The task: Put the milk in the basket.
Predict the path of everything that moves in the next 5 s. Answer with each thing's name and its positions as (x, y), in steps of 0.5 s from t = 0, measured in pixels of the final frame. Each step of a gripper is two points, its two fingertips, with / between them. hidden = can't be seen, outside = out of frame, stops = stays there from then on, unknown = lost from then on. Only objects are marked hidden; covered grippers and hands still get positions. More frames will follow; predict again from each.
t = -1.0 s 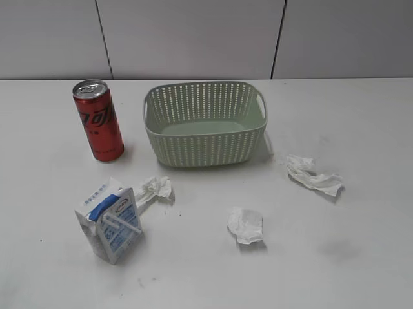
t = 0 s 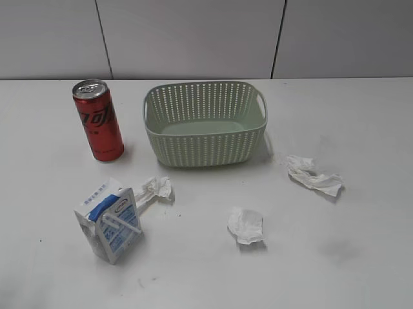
blue and white milk carton: (109, 221) (109, 221) (109, 221) (108, 221) (105, 223) (146, 96) (179, 69) (185, 123) (188, 116) stops
robot's left gripper: outside (31, 138)/(69, 152) (90, 190)/(123, 211) (103, 209)/(132, 228) (104, 221)/(120, 232) (142, 107)/(159, 116) (178, 73)/(194, 81) (182, 120)/(197, 128) (181, 91)/(210, 104) outside/(166, 10) outside/(50, 7)

